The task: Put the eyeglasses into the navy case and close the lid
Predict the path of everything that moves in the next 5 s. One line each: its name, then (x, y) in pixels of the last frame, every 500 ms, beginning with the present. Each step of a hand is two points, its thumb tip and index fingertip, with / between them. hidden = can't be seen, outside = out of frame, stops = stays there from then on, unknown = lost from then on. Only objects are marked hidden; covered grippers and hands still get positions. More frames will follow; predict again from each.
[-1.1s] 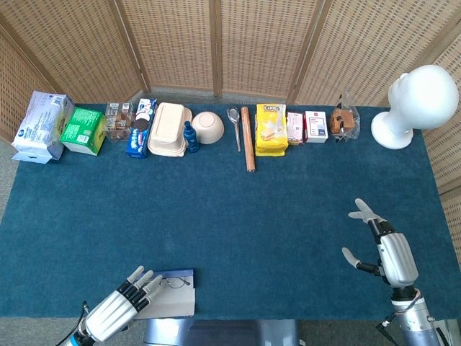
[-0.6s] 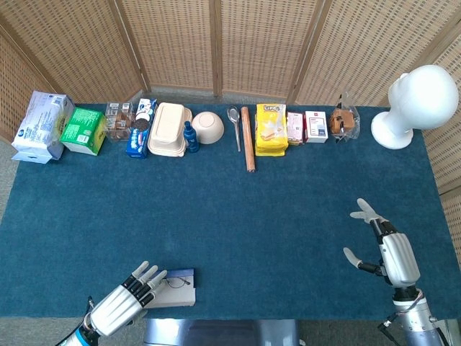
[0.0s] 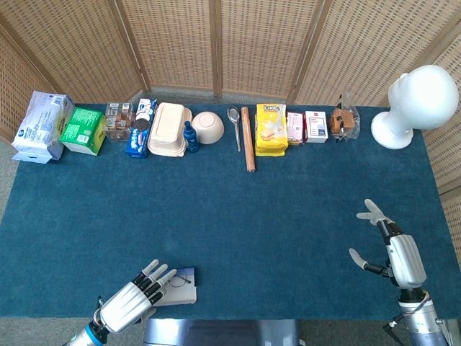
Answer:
navy glasses case: (167, 287) (167, 285) (167, 283) (164, 278) (165, 274) (166, 268) (165, 265) stops
thin-framed eyeglasses: (169, 281) (169, 281) (169, 279) (165, 276) (164, 274) (165, 267) (165, 265) hidden hidden hidden hidden
left robot hand: (158, 303)/(176, 270) (159, 301)/(178, 270) (156, 298)/(173, 268) (151, 287)/(162, 256) (151, 276)/(161, 244) (151, 267)/(159, 234) (152, 260)/(158, 225) (153, 255)/(160, 220) (155, 252)/(163, 217) (156, 250)/(165, 216) (156, 246)/(166, 215)
right robot hand: (350, 249)/(357, 216) (351, 250)/(358, 216) (353, 250)/(360, 216) (353, 250)/(360, 216) (356, 249)/(364, 216) (359, 249)/(367, 215) (361, 249)/(370, 215) (364, 250)/(373, 216) (366, 251)/(375, 217) stops

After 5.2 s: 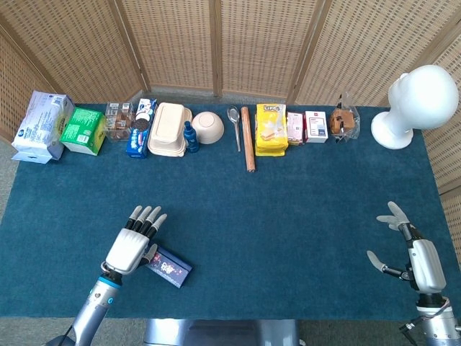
navy glasses case: (164, 263) (164, 263) (164, 263) (164, 263) (164, 263) (163, 264) (165, 258) (172, 242) (183, 227) (188, 222) (188, 222)
left robot hand: (156, 245)/(166, 215) (159, 248)/(163, 212) (150, 267)/(156, 227) (145, 282)/(159, 244) (156, 279)/(173, 243) (163, 276)/(179, 234) (168, 269)/(181, 223) (177, 253)/(187, 207) (187, 238)/(196, 200) (183, 234)/(193, 198) (143, 239)/(144, 197)
right robot hand: (367, 252)/(377, 218) (366, 251)/(375, 218) (361, 249)/(370, 215) (363, 247)/(373, 214) (374, 245)/(385, 213) (379, 245)/(391, 213) (382, 245)/(395, 213) (388, 247)/(400, 216) (392, 248)/(406, 217) (386, 245)/(399, 214) (375, 241)/(387, 210)

